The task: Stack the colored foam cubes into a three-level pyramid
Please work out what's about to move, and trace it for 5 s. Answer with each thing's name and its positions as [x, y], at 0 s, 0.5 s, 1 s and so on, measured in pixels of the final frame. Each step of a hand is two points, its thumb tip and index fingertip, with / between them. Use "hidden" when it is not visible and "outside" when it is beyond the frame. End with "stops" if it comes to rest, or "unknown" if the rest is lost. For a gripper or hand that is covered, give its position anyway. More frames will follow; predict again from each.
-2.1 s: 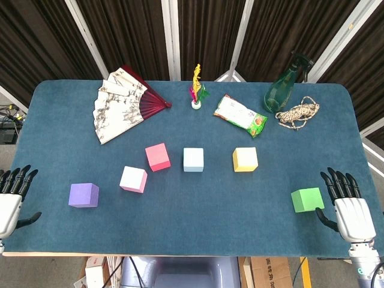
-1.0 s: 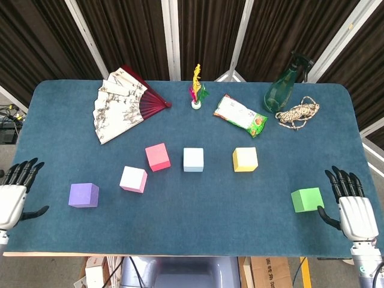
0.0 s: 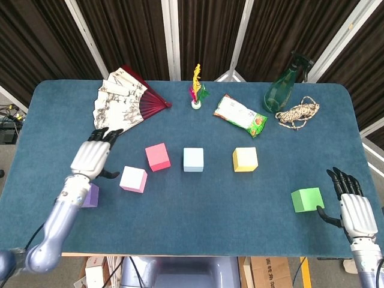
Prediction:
red foam cube: [158, 157] [158, 157] [158, 157] [158, 158] [159, 157] [166, 160] [169, 160] [170, 160] stops
left robot hand: [118, 173]/[122, 130] [148, 169]/[150, 128] [159, 170]/[159, 131] [164, 167]/[164, 134] [166, 165]/[167, 134] [171, 168]/[175, 137] [173, 168]/[179, 137] [176, 169]/[182, 139] [178, 169]/[184, 138] [177, 171]/[184, 138] [173, 172]/[180, 138]

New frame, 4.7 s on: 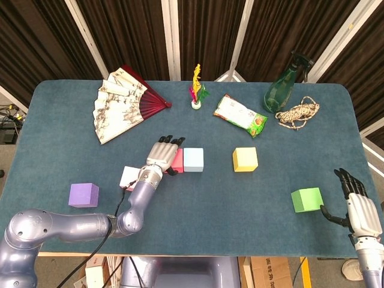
left robot hand: [177, 172]/[184, 139] [170, 172]/[176, 137] [171, 171]/[177, 137] [172, 170]/[178, 136] [172, 170]/[177, 137] [165, 170]/[171, 136] [156, 165]/[161, 131] [155, 161]/[160, 128] [161, 160]/[165, 129] [164, 160]/[169, 127] [160, 160]/[164, 129]

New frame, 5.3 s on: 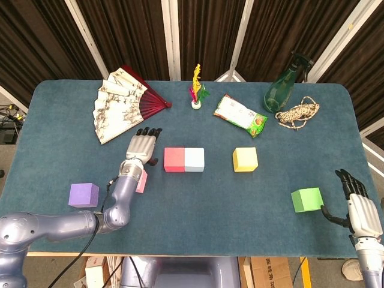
pink foam cube: [133, 179] [133, 179] [133, 179] [133, 179] [133, 179] [134, 176] [139, 162] [147, 158] [151, 159] stops
left robot hand: [157, 160]/[161, 130] [146, 158]/[149, 119] [127, 177]/[139, 139] [126, 193]/[143, 156] [128, 192]/[145, 157] [130, 187]/[144, 151] [136, 174]/[145, 136] [144, 169]/[153, 132] [149, 169]/[159, 133] [151, 169]/[161, 133] [152, 169]/[162, 133]

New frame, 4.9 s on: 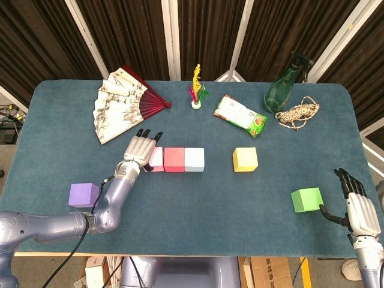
pink foam cube: [153, 159] [153, 159] [153, 159] [153, 159] [153, 159] [153, 159] [153, 159] [154, 159] [158, 159] [160, 159] [161, 159]
left robot hand: [152, 169]/[162, 133] [152, 169]/[162, 133] [152, 169]/[163, 133] [149, 172]/[160, 137] [131, 166]/[141, 129] [134, 164]/[143, 128] [138, 162]/[146, 129] [142, 164]/[152, 130] [146, 165]/[156, 131] [148, 165]/[158, 132] [147, 163]/[154, 130]

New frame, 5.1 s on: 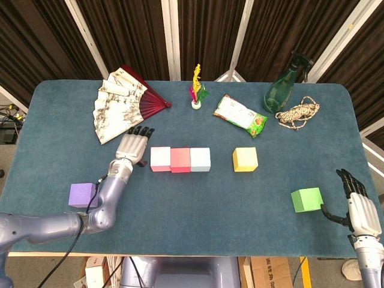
yellow foam cube: [245, 160] [245, 160] [245, 160] [245, 160] [245, 160] [245, 160] [245, 160] [241, 157] [233, 152] [209, 152] [195, 154]
left robot hand: [146, 163]/[154, 130] [113, 164]/[111, 122] [74, 177]/[66, 131] [69, 179]/[59, 131] [67, 178]/[56, 131] [65, 177]/[54, 131] [65, 177]/[54, 131] [66, 178]/[56, 132] stops
right robot hand: [322, 205]/[337, 170] [321, 205]/[336, 170] [315, 200]/[327, 164] [285, 185]/[285, 148] [256, 178]/[248, 145] [249, 175]/[241, 143] [248, 172]/[240, 141] [243, 168]/[238, 135] [236, 163]/[231, 126] [213, 163]/[202, 126] [199, 165]/[185, 131]

